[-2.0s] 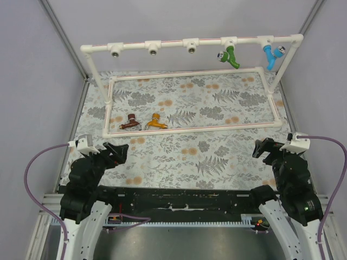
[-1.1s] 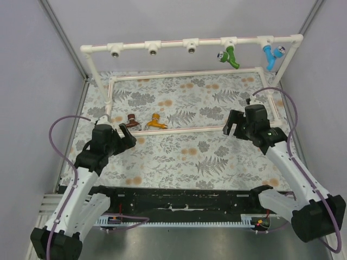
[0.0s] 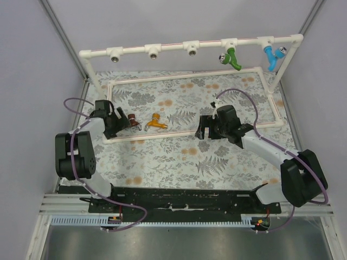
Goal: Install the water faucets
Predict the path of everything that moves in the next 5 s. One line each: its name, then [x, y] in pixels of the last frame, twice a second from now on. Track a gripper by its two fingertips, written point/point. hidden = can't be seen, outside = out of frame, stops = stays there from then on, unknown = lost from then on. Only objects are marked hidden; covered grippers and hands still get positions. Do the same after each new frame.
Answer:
orange faucet: [157, 122] [157, 122] [157, 122] [157, 122] [167, 130] hidden [168, 130] hidden [173, 124] [177, 127] [176, 129]
white pipe frame with green and blue faucets: [191, 84] [193, 92] stops
left gripper: [120, 108]/[129, 125] [132, 125]/[144, 141] [146, 107]/[152, 126] [158, 101]/[162, 120] [160, 115]/[173, 133] [135, 119]/[150, 134] [125, 122]/[140, 136] [125, 123]/[140, 136] [134, 125]/[150, 130] [148, 122]/[160, 137] [161, 122]/[175, 140]
right gripper: [197, 138]/[202, 116] [200, 140]/[205, 118] [201, 145]/[205, 123] [202, 147]/[205, 126] [199, 151]/[198, 129] [171, 149]/[166, 130] [164, 146]/[156, 130] [166, 142]/[161, 132] [177, 131]/[173, 119] [181, 133]/[181, 123] [180, 134]/[183, 124]

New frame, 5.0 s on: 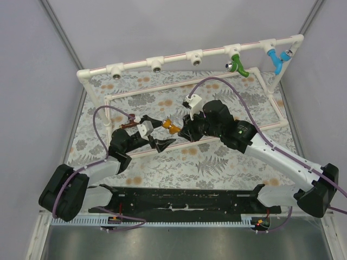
orange faucet: [176, 129] [175, 128] [171, 124] [164, 122] [162, 123] [161, 123] [163, 120] [177, 115] [188, 116] [194, 116] [198, 113]
left gripper: [162, 122]/[176, 140] [165, 120]/[178, 135] [165, 124]/[173, 131] [161, 121]/[166, 130] [159, 123]/[163, 133] [159, 123]/[162, 133] [148, 119]/[155, 129] [97, 107]/[126, 107] [67, 108]/[98, 96] [71, 101]/[93, 93] [84, 94]/[95, 93]
right gripper: [180, 134]/[183, 125] [180, 134]/[183, 125] [180, 132]/[184, 120] [176, 133]/[177, 116] [168, 135]/[162, 117] [164, 132]/[160, 116] [164, 128]/[163, 116] [178, 123]/[181, 114] [188, 124]/[193, 116] [194, 123]/[199, 116] [198, 119]/[204, 113]

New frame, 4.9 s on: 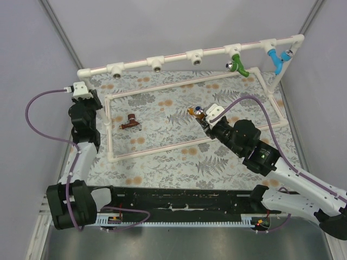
orange faucet: [198, 114] [200, 104] [198, 100] [199, 92] [202, 88] [202, 86] [201, 86] [201, 85] [202, 82] [205, 79] [208, 78]
white pipe frame with green and blue faucets: [193, 93] [194, 101] stops
left gripper: [83, 92]/[95, 91] [86, 108]/[94, 107] [85, 109]/[94, 109] [85, 109]/[94, 109] [86, 109]/[94, 108] [86, 109]/[95, 108] [86, 109]/[95, 108] [86, 109]/[95, 109] [87, 110]/[95, 110] [87, 111]/[96, 111] [87, 113]/[97, 112]
right gripper: [198, 120]/[203, 115] [202, 111]/[206, 100] [202, 106]/[206, 94] [202, 97]/[208, 85] [205, 92]/[211, 81] [205, 91]/[210, 79] [203, 90]/[209, 79] [203, 90]/[209, 79] [204, 89]/[209, 78] [202, 85]/[211, 80] [201, 82]/[213, 82]

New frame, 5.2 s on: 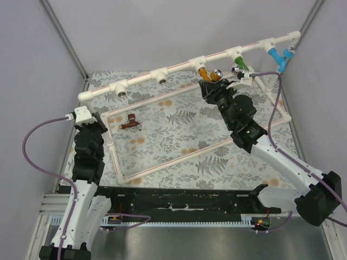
orange faucet: [210, 77] [210, 79] [211, 80] [213, 80] [215, 81] [211, 80] [206, 82] [200, 85] stops
left gripper: [87, 113]/[97, 113] [88, 114]/[97, 113] [88, 114]/[98, 113] [88, 114]/[98, 113] [88, 114]/[98, 114] [88, 114]/[98, 114] [83, 116]/[102, 114] [76, 118]/[107, 113] [80, 116]/[107, 110] [86, 115]/[104, 111] [91, 114]/[100, 113]
right gripper: [201, 82]/[215, 82] [201, 81]/[215, 82] [201, 80]/[215, 82] [204, 80]/[217, 82] [208, 80]/[220, 82] [206, 82]/[217, 83] [204, 86]/[211, 82] [201, 91]/[204, 80] [200, 90]/[203, 79] stops

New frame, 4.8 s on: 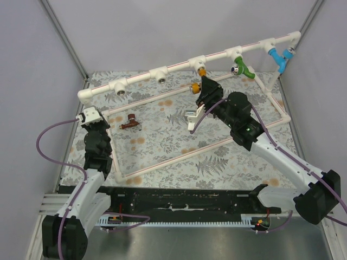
orange faucet: [201, 83] [201, 83] [201, 82] [201, 82] [201, 82] [200, 82] [201, 82] [202, 82] [203, 80] [208, 76] [209, 76]
right gripper: [202, 88]/[204, 76] [201, 87]/[204, 76] [202, 86]/[204, 75] [202, 87]/[205, 75] [202, 87]/[205, 76] [201, 87]/[205, 76] [203, 87]/[206, 76] [204, 87]/[207, 76] [206, 85]/[208, 75] [205, 80]/[213, 77] [204, 78]/[215, 80]

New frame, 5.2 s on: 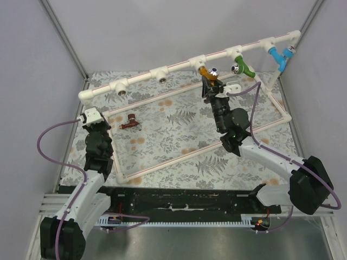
orange faucet: [209, 76] [205, 79] [207, 78] [211, 80] [213, 82] [214, 83] stops
right gripper: [203, 78]/[214, 80] [205, 85]/[210, 75] [204, 83]/[212, 81] [205, 79]/[215, 82] [206, 78]/[216, 83] [209, 78]/[217, 84] [213, 82]/[221, 87] [214, 92]/[227, 94] [210, 106]/[224, 94] [209, 98]/[215, 86] [209, 89]/[214, 78]

